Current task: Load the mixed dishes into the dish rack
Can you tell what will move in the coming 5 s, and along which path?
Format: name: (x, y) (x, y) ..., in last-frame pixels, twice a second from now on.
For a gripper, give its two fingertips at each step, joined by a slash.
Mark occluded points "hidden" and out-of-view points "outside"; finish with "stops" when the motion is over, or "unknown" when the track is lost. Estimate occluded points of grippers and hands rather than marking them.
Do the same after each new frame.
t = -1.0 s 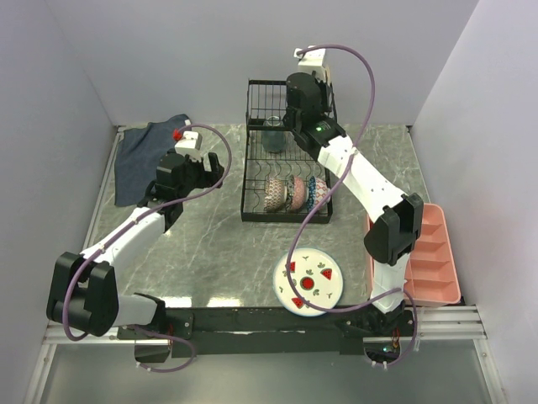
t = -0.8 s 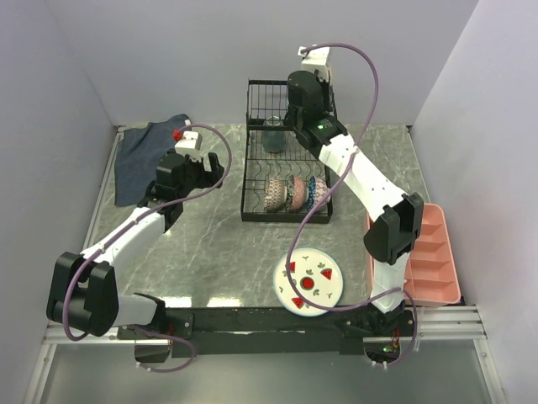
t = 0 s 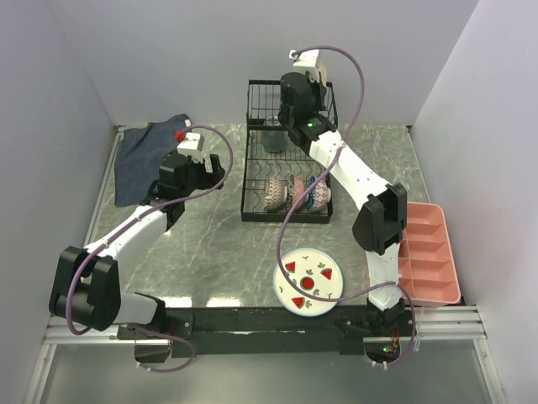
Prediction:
white watermelon-pattern plate: (308, 282) (308, 282) (308, 282) (308, 282) (305, 281) (298, 278) (291, 275) (288, 269) (286, 261) (282, 249) (284, 179)
robot's left gripper: (198, 167)/(224, 170) (198, 168)/(224, 171) (231, 185)/(249, 202) (261, 237)/(271, 252) (274, 265)/(281, 276) (293, 270)/(293, 270) (273, 249)/(273, 249) (272, 238)/(272, 238) (272, 233)/(272, 233) (259, 213)/(267, 222) (178, 151)/(207, 159)
robot's right gripper: (324, 89)/(326, 89) (317, 90)/(340, 91) (332, 108)/(367, 110) (338, 193)/(365, 183) (338, 228)/(362, 214) (333, 238)/(352, 221) (318, 251)/(328, 234) (308, 250)/(317, 237) (302, 250)/(307, 240) (301, 238)/(301, 237) (300, 163)/(301, 162)

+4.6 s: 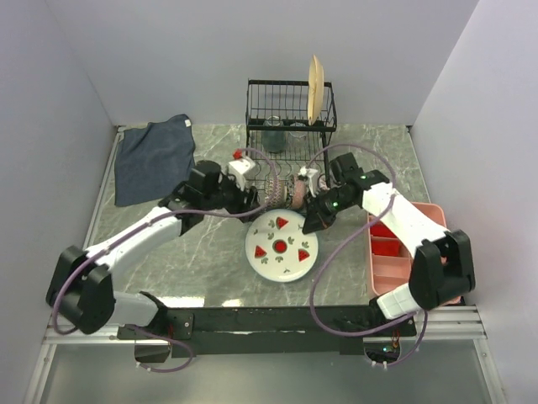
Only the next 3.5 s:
white watermelon-pattern plate: (282, 246) (285, 155) (288, 64) (292, 61) (294, 71) (295, 77) hidden hidden
robot's left gripper: (248, 195)/(262, 209) (187, 159)/(201, 162) (206, 176)/(206, 176) (205, 183)/(205, 183) (203, 185)/(203, 185) (202, 184)/(202, 184) (203, 186)/(203, 186) (202, 186)/(208, 186)
robot's right gripper: (303, 231)/(304, 230) (298, 133)/(300, 132) (300, 80)/(303, 81) (297, 78)/(299, 78) (299, 92)/(301, 92) (298, 93)/(300, 93) (296, 98)/(298, 98) (283, 95)/(311, 97)

